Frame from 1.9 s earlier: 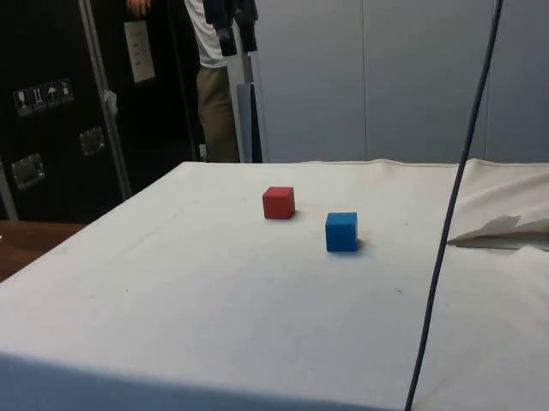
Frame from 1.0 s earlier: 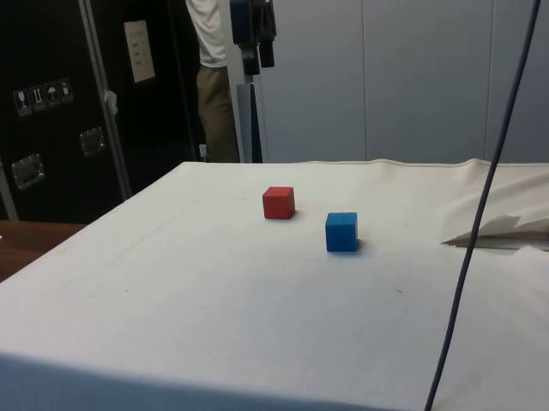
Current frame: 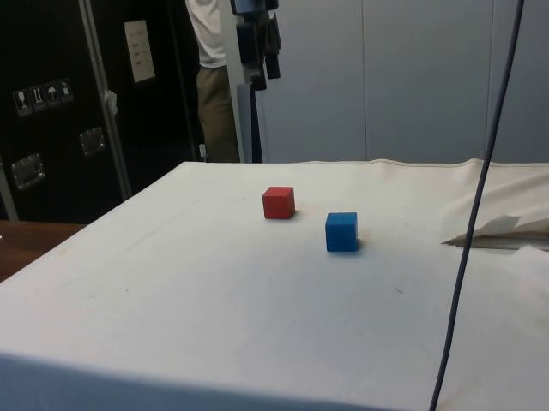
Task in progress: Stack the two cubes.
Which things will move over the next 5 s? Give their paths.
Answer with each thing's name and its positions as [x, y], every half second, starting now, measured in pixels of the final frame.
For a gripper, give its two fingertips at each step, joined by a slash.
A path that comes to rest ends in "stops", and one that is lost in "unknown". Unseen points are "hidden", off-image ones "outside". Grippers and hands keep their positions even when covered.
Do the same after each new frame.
robot gripper: [259, 88]/[274, 77] [260, 104]/[276, 89] [258, 110]/[276, 94] [259, 123]/[273, 108] [266, 135]/[278, 120] [268, 150]/[282, 135] [265, 164]/[283, 151] [265, 171]/[282, 160] [268, 183]/[281, 170] [270, 192]/[282, 178] [270, 196]/[282, 181]

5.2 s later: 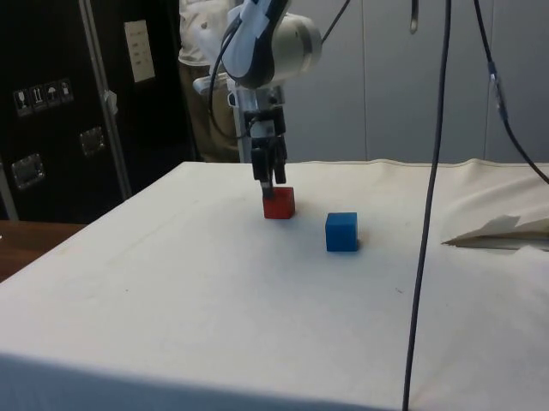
red cube: [279, 203] [279, 203] [279, 203] [280, 201] [280, 197] [274, 181] [269, 160] [271, 142] [279, 127] [294, 119] [308, 120]
robot gripper: [269, 197]/[280, 182] [270, 202]/[284, 187] [274, 206]/[289, 191] [276, 207]/[288, 194] [277, 205]/[285, 193] [271, 189]/[279, 179] [265, 168]/[274, 160] [266, 149]/[276, 142] [276, 134]/[285, 128] [291, 127]/[299, 120] [305, 128]/[313, 121]

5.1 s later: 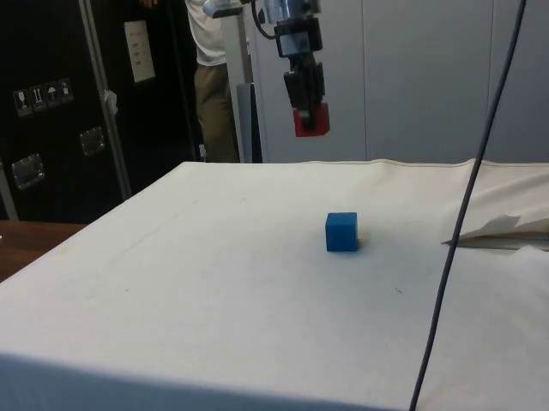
red cube: [311, 120] [320, 123] [328, 127] [331, 136] [332, 144] [333, 154] [333, 172] [336, 193] [339, 204] stops
robot gripper: [308, 128]/[316, 122] [317, 132]/[323, 124] [326, 136]/[330, 127] [329, 146]/[333, 136] [331, 153]/[334, 143] [333, 165]/[335, 153] [334, 183]/[335, 170] [336, 204]/[338, 190] [339, 215]/[342, 201] stops

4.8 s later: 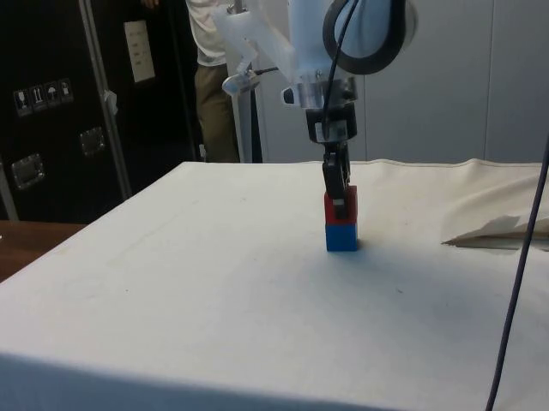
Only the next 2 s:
robot gripper: [340, 216]/[343, 202] [338, 214]/[345, 195] [329, 190]/[337, 174] [320, 166]/[329, 152] [311, 142]/[322, 130]

